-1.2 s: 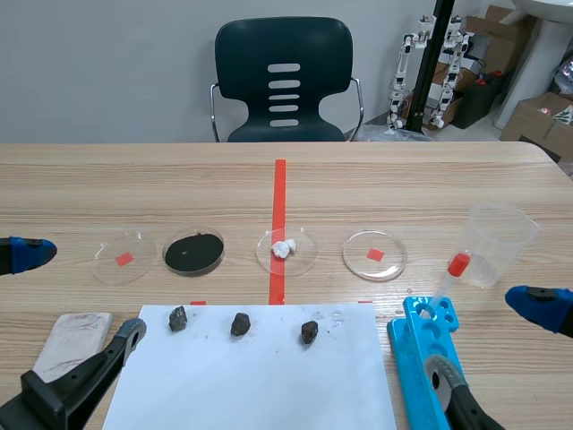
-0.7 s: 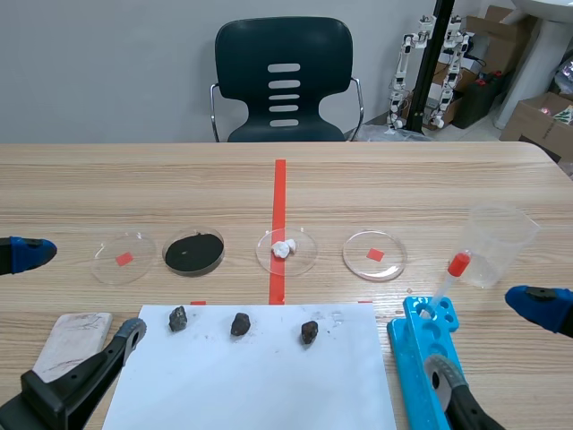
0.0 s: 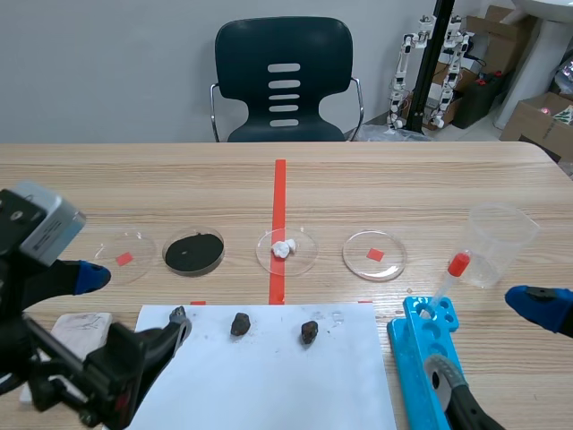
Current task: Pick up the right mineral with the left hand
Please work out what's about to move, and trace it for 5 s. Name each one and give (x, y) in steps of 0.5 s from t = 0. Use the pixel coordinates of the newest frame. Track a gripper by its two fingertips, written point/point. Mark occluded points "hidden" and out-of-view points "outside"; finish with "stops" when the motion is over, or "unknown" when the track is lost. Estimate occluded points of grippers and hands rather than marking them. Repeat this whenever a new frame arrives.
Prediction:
robot's left gripper: (102, 279)/(174, 317) (179, 230)/(259, 239) (247, 262)/(324, 275) (284, 273)/(361, 281) (260, 300)/(331, 317) (263, 295)/(333, 315) (264, 309)/(330, 333) (293, 324)/(314, 332) (298, 327)/(309, 331) (299, 327)/(310, 331) (295, 295)/(306, 299)

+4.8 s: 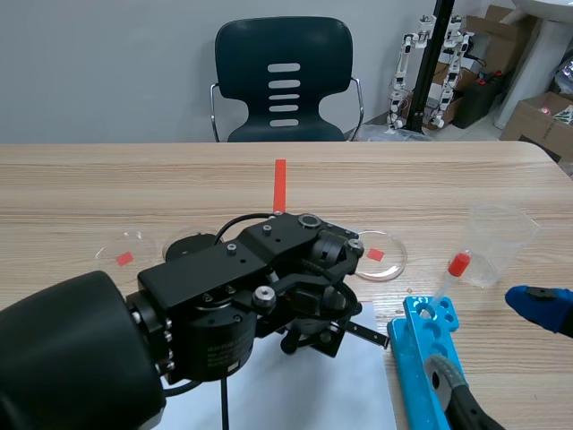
dark brown mineral: hidden hidden (180, 219) (127, 239) (75, 259) (62, 267) stops
robot's left gripper: (302, 322)/(313, 326) (285, 236)/(296, 240) (171, 215)/(183, 220) (72, 201)/(88, 207) (49, 247)/(65, 256) (51, 258)/(67, 269) stops

